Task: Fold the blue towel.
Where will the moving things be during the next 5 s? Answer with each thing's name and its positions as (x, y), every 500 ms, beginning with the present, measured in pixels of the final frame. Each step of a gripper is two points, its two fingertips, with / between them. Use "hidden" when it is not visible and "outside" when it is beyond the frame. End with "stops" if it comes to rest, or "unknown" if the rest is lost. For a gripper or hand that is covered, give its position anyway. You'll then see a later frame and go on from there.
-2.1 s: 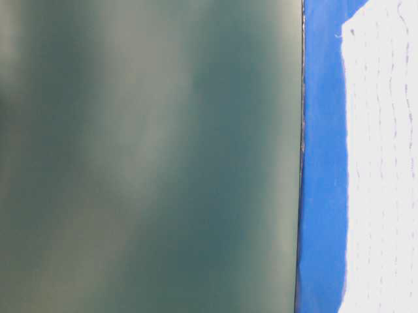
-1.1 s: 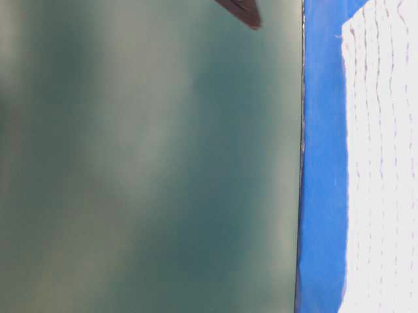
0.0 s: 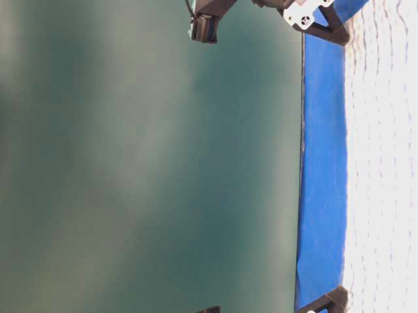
white towel with blue stripes: (383, 156) (378, 154) (377, 155) (387, 152) (399, 149) (406, 147) stops
left gripper: (346, 295)/(342, 288) (337, 302)/(333, 297) (337, 304)/(333, 300) outside outside outside outside outside outside outside outside
right gripper: (348, 39)/(345, 44) (325, 41)/(321, 46) (326, 36)/(322, 41) outside outside outside outside outside outside outside outside

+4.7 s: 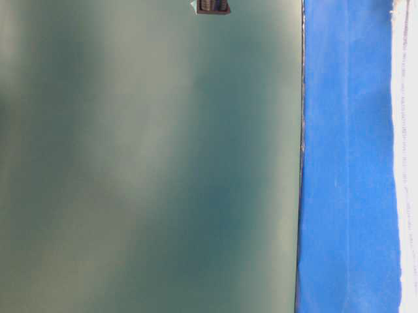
white towel with blue stripes: (406, 147) (405, 144) (363, 152) (343, 152) (336, 159) (324, 96) (322, 46) (342, 55) (365, 102) (370, 114) (374, 121)
left gripper: outside outside outside outside (280, 280)/(270, 273) (291, 110)/(282, 106) (291, 2)/(283, 0) (330, 32)/(322, 29) (394, 113)/(385, 104) (340, 189)/(331, 173) (249, 256)/(233, 249)
right gripper: outside outside outside (247, 0)/(242, 1) (231, 46)/(226, 51) (217, 78)/(213, 83) (219, 94)/(215, 98) (247, 102)/(243, 106) (262, 123)/(258, 128) (250, 117)/(246, 121) (221, 82)/(216, 86)

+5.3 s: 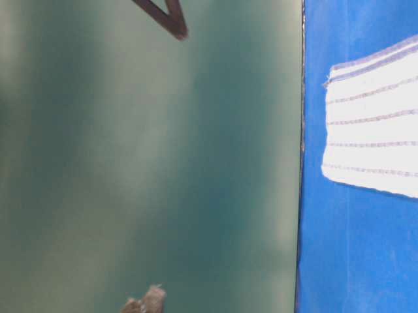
white towel with blue stripes: (374, 121) (374, 121) (374, 121) (374, 121) (371, 121) (369, 121) (366, 122) (363, 121) (360, 120) (385, 114) (396, 119)
left gripper: (159, 289)/(133, 301) (157, 301)/(136, 312) (229, 225)/(222, 223) (316, 174)/(311, 170) (327, 167)/(323, 163) (321, 169)/(317, 165) (315, 170)/(311, 167) (309, 169)/(305, 165) (304, 167)/(299, 164) (370, 186)/(359, 182) (410, 209)/(408, 204)
right gripper: (186, 35)/(182, 39) (187, 15)/(182, 20) (241, 52)/(237, 56) (315, 78)/(311, 82) (326, 82)/(322, 87) (321, 83)/(317, 88) (316, 83)/(313, 88) (308, 81)/(304, 86) (299, 78)/(294, 83) (363, 39)/(356, 47) (409, 30)/(407, 36)

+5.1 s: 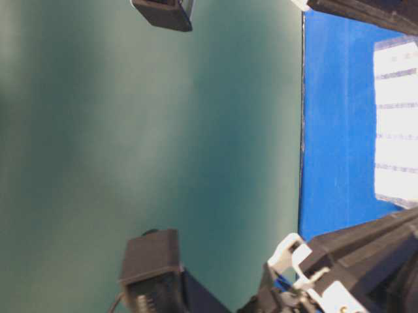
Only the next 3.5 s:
left gripper: (417, 214)/(417, 209) (385, 242)/(372, 223) (352, 271)/(325, 238) outside outside outside outside outside
right gripper: (417, 30)/(417, 36) (376, 28)/(369, 41) (335, 26)/(321, 46) outside outside outside outside outside

